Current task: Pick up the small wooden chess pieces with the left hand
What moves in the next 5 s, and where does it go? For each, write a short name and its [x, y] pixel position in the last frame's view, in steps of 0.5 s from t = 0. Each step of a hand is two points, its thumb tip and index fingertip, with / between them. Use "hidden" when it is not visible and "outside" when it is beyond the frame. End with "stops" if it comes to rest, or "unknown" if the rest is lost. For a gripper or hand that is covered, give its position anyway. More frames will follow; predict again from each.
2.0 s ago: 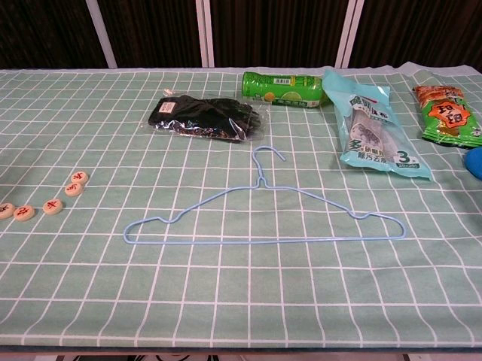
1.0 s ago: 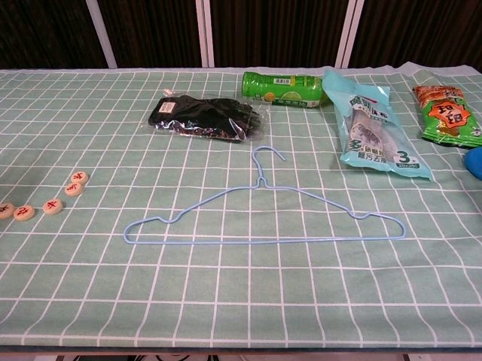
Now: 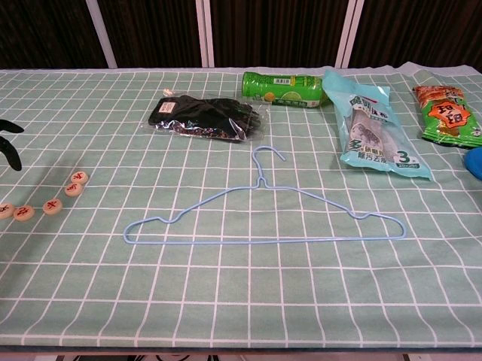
round wooden chess piece: [53, 206] [53, 206] [53, 206] [52, 206] [50, 206] [47, 204] [17, 199] hidden [0, 202] [1, 205] [5, 204]
left robot hand: [0, 205]/[18, 169] [36, 209]/[55, 177] [50, 220]/[65, 193] [50, 220]/[61, 199] [48, 217]/[56, 198] [44, 213]/[53, 196] [13, 208]/[23, 190] [0, 211]/[0, 193] [0, 213]/[4, 195] [0, 215]/[5, 197] [0, 216]/[11, 196]

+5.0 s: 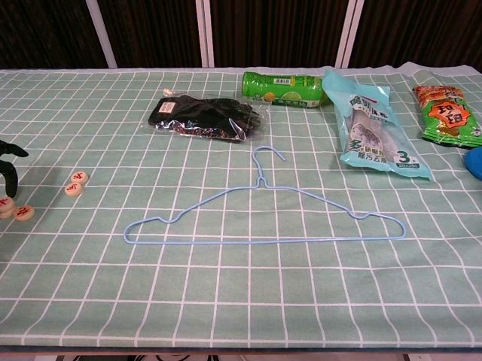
round wooden chess piece: [24, 213] [24, 213] [24, 213] [24, 213] [24, 213] [24, 213] [24, 213] [23, 213] [25, 210] [7, 196] [1, 198]
left robot hand: [0, 216]/[11, 196] [0, 217]/[10, 196] [1, 214]/[13, 192] [5, 210]/[24, 186] [14, 217]/[33, 193] [20, 223]/[36, 201] [20, 222]/[33, 203] [20, 221]/[31, 204] [21, 219]/[32, 202] [4, 206]/[14, 189] [0, 208]/[4, 191]

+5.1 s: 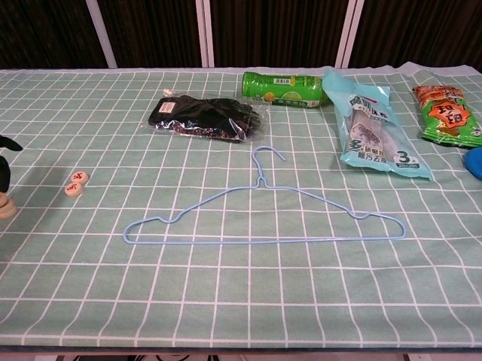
round wooden chess piece: [73, 190] [73, 190] [73, 190] [73, 190] [73, 190] [73, 190] [73, 190] [74, 190] [78, 188] [86, 185] [87, 185]
left robot hand: [0, 210]/[3, 192] [0, 211]/[6, 193] [0, 211]/[6, 193] [0, 212]/[8, 192] [3, 207]/[15, 184] [30, 187]/[49, 163] [55, 185]/[74, 159] [64, 191]/[82, 162] [70, 191]/[88, 162] [74, 189]/[86, 173] [71, 190]/[81, 176]

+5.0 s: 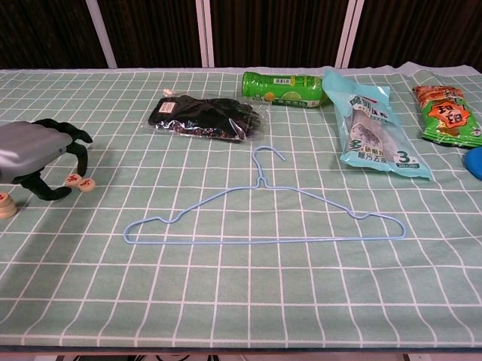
round wooden chess piece: [73, 180] [73, 180] [75, 176] [46, 171] [7, 171] hidden [0, 193] stops
left robot hand: [71, 190]/[81, 176] [74, 188]/[82, 176] [75, 184]/[84, 171] [45, 180]/[55, 166] [4, 185]/[13, 170] [0, 201]/[1, 184] [0, 203]/[5, 186] [0, 204]/[7, 187] [0, 205]/[3, 187] [0, 205]/[5, 187] [0, 206]/[8, 185]

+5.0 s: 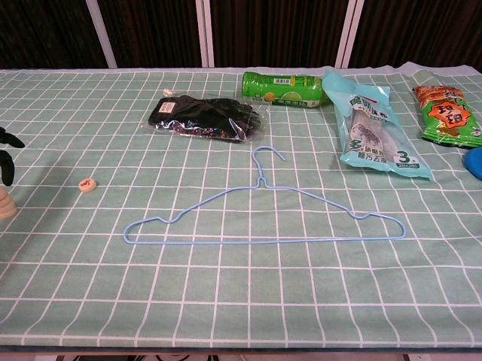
round wooden chess piece: [87, 185] [87, 185] [87, 185] [87, 185] [87, 185] [87, 185] [86, 186] [86, 182] [74, 174] [36, 171] hidden
left robot hand: [0, 206]/[8, 185] [9, 197]/[22, 173] [42, 182]/[61, 157] [75, 184]/[89, 165] [82, 189]/[92, 174] [82, 193]/[91, 178] [82, 194]/[91, 180] [83, 190]/[94, 176] [70, 182]/[81, 167] [23, 182]/[32, 166] [0, 192]/[0, 175]

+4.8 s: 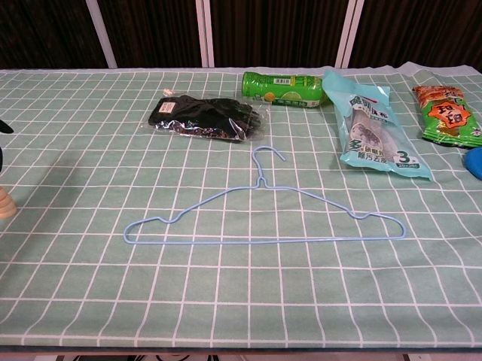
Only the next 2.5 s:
left robot hand: [0, 190]/[0, 172] [0, 197]/[0, 180] [0, 199]/[0, 180] [0, 200]/[1, 179] [0, 195]/[5, 171] [0, 190]/[8, 163]

